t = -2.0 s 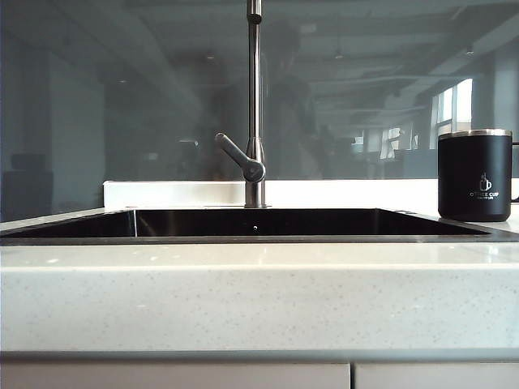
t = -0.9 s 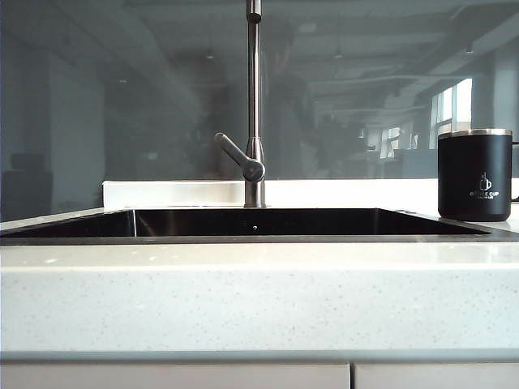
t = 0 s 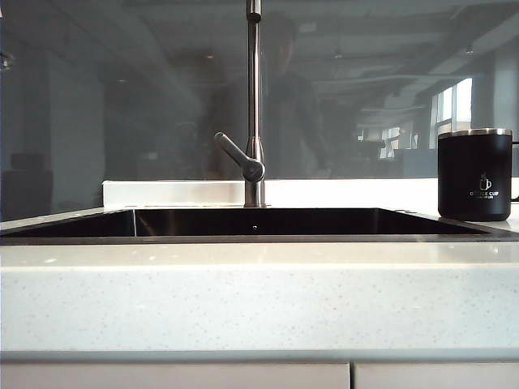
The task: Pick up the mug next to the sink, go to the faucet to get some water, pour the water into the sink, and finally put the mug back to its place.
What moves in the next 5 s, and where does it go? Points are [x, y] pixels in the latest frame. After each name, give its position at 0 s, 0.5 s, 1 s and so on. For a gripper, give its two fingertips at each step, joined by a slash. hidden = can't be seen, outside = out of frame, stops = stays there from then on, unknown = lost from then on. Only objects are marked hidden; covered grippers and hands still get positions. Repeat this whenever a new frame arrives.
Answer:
black mug: [476, 175] [476, 175] [476, 175] [478, 174] [475, 163] [421, 126] [287, 75] [261, 67] [259, 67] [257, 63] [257, 63]
robot's left gripper: [9, 58]/[12, 57] [33, 72]/[36, 70] [38, 84]/[42, 83] [38, 84]/[42, 83] [40, 93]/[43, 91] [80, 114]/[83, 113] [138, 156]/[153, 151] [203, 152]/[219, 143] [215, 123]/[228, 115] [222, 134]/[234, 123] [226, 135]/[235, 123]
robot's right gripper: outside outside [517, 160]/outside outside outside [450, 99]/[452, 99] [329, 73]/[330, 74] [299, 64]/[300, 65] [298, 65]/[300, 66] [298, 60]/[300, 61] [298, 60]/[299, 61]

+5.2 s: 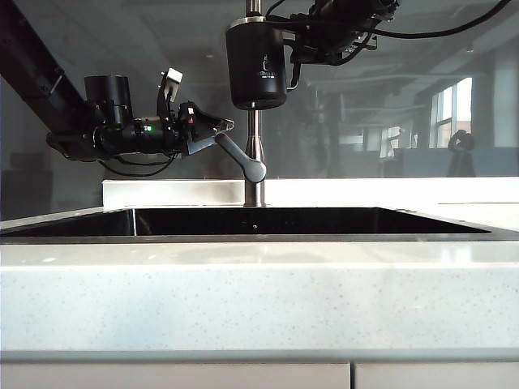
black mug: [257, 63] [258, 64] [258, 65] [258, 66] [258, 67] [258, 68] [258, 65] [276, 66] [317, 71] [364, 64] [368, 32]
robot's left gripper: [227, 135]/[235, 123] [232, 136]/[237, 123] [223, 141]/[234, 134] [221, 149]/[233, 142] [221, 149]/[233, 142] [213, 147]/[230, 142] [187, 151]/[208, 147] [202, 149]/[220, 143] [186, 144]/[205, 139] stops
robot's right gripper: [298, 60]/[299, 61] [298, 60]/[299, 61] [298, 61]/[299, 61] [298, 62]/[299, 62] [298, 63]/[299, 63] [298, 63]/[299, 64] [299, 63]/[300, 63] [309, 59]/[311, 59] [343, 51]/[345, 50] [348, 17]/[348, 15] outside

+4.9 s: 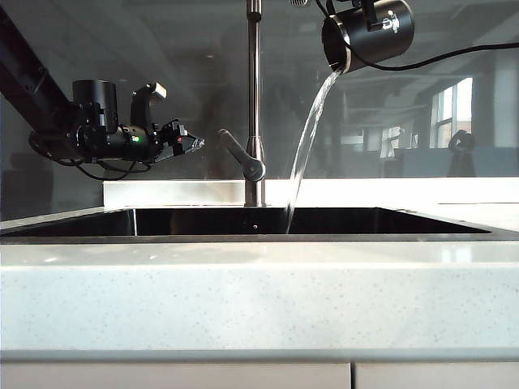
black mug: [368, 34] [369, 23] [344, 31] [395, 97] [476, 137] [488, 155] [486, 168] [481, 169] [481, 173] stops
robot's right gripper: outside outside outside [441, 79]/[443, 79] outside outside outside outside outside outside outside

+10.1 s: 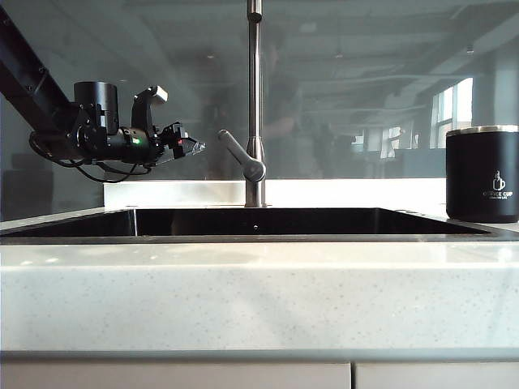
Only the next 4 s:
robot's left gripper: [187, 150]/[206, 144] [162, 126]/[185, 120] [152, 21]/[154, 21] outside [7, 29]/[11, 29] outside outside outside outside

